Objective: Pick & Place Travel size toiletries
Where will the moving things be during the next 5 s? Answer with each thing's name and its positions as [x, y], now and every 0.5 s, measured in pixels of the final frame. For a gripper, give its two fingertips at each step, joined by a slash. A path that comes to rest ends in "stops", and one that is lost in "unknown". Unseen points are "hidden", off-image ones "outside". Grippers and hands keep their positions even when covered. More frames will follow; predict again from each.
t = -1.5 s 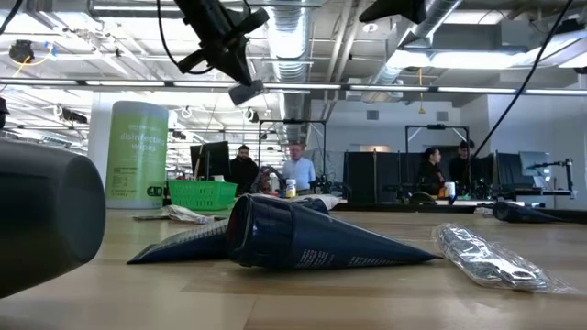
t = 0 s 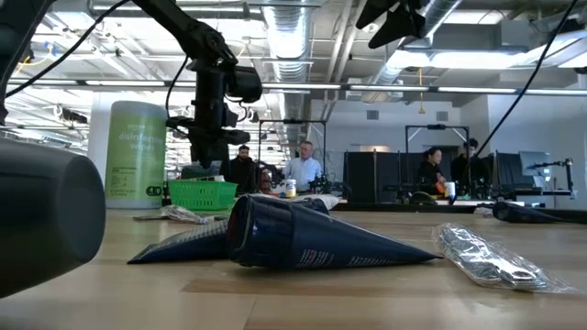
small gray toiletry tube with white cap: [200, 171] [199, 170] [203, 178] [206, 187] stops
robot's left gripper: [206, 167]/[206, 167] [205, 167]/[205, 167] [209, 166]/[209, 166] [208, 185]/[208, 185] [205, 185]/[210, 188] [216, 143]/[222, 145] [246, 95]/[250, 92] [242, 70]/[243, 67] [182, 83]/[182, 79] [137, 84]/[139, 79] [117, 87]/[119, 81]
robot's right gripper: [358, 29]/[368, 49] [359, 30]/[369, 49] [360, 30]/[370, 50] [360, 31]/[370, 50] [360, 33]/[370, 51] [362, 41]/[370, 57] [358, 32]/[368, 51] [336, 30]/[351, 56] [284, 39]/[304, 69] [200, 58]/[225, 90] [161, 140]/[190, 156]

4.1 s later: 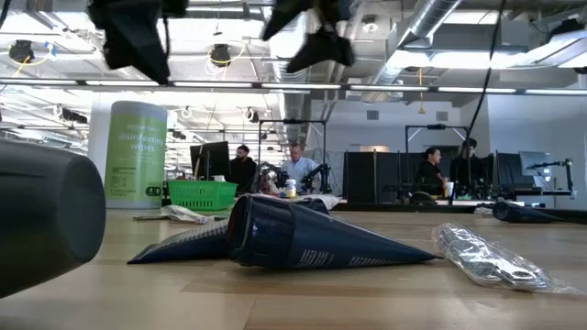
small clear plastic packet: [186, 214] [186, 214] [186, 214] [186, 214] [186, 214] [186, 214] [187, 215] [188, 200] [190, 183] hidden hidden
robot's left gripper: [166, 84]/[167, 79] [130, 88]/[132, 82] [113, 84]/[115, 78] [110, 71]/[110, 70] [114, 66]/[114, 66] [115, 64]/[115, 64] [123, 61]/[123, 61] [136, 58]/[136, 58] [142, 57]/[143, 56] [150, 37]/[150, 37] outside
robot's right gripper: [264, 41]/[285, 72] [180, 70]/[207, 101] [151, 151]/[182, 167] [161, 188]/[194, 198] [157, 206]/[190, 214] [165, 213]/[194, 219] [188, 223]/[192, 223] [187, 218]/[192, 220] [189, 134]/[193, 137] [221, 28]/[224, 33] outside

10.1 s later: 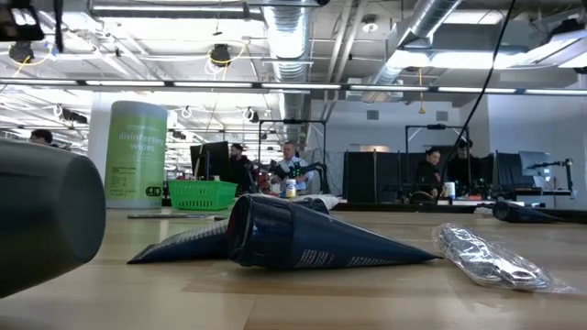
robot's left gripper: outside outside outside outside outside outside outside outside [123, 49]/[123, 35] [201, 5]/[201, 1] [269, 6]/[269, 6]

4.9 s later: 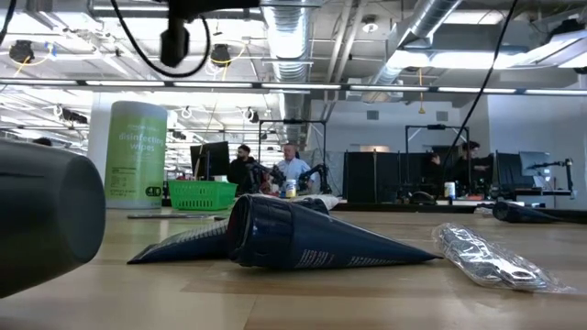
robot's left gripper: [260, 3]/[260, 2] [305, 13]/[305, 13] [319, 43]/[319, 43] [277, 113]/[277, 113] [263, 125]/[263, 124] [244, 136]/[244, 136] [201, 154]/[201, 154] [200, 153]/[200, 153] [161, 174]/[161, 174] [137, 205]/[137, 205] [142, 204]/[142, 204]
robot's right gripper: outside outside outside outside/[391, 15] outside/[391, 20] [387, 9]/[387, 27] [367, 37]/[367, 49] [353, 33]/[353, 33] [354, 38]/[354, 38] [356, 46]/[356, 46] [359, 49]/[359, 49]

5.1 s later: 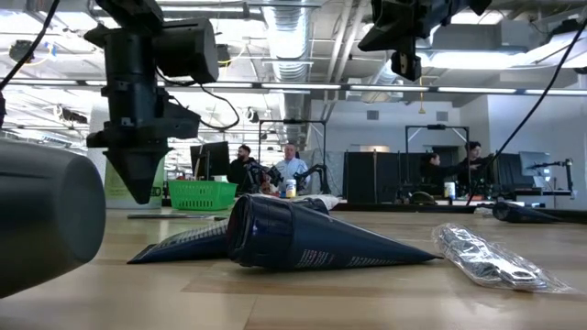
thin flat metal grooming tool: [171, 216] [179, 215] [192, 214] [192, 217] [188, 220] [184, 224] [184, 224] [188, 224] stops
robot's left gripper: [145, 203]/[145, 203] [155, 208]/[155, 208] [169, 226]/[169, 226] [171, 230]/[171, 230] [180, 231]/[180, 230] [182, 206]/[182, 206] [161, 197]/[161, 196] [147, 220]/[147, 220] [158, 210]/[158, 209] [161, 199]/[161, 198] [129, 225]/[129, 225]
robot's right gripper: [359, 49]/[359, 49] [359, 49]/[359, 49] [364, 51]/[364, 51] [363, 55]/[363, 55] [356, 47]/[356, 47] [348, 28]/[348, 28] [323, 21]/[323, 21] [285, 47]/[285, 53] [287, 82]/[287, 92] [285, 106]/[284, 116] [260, 111]/[264, 127]

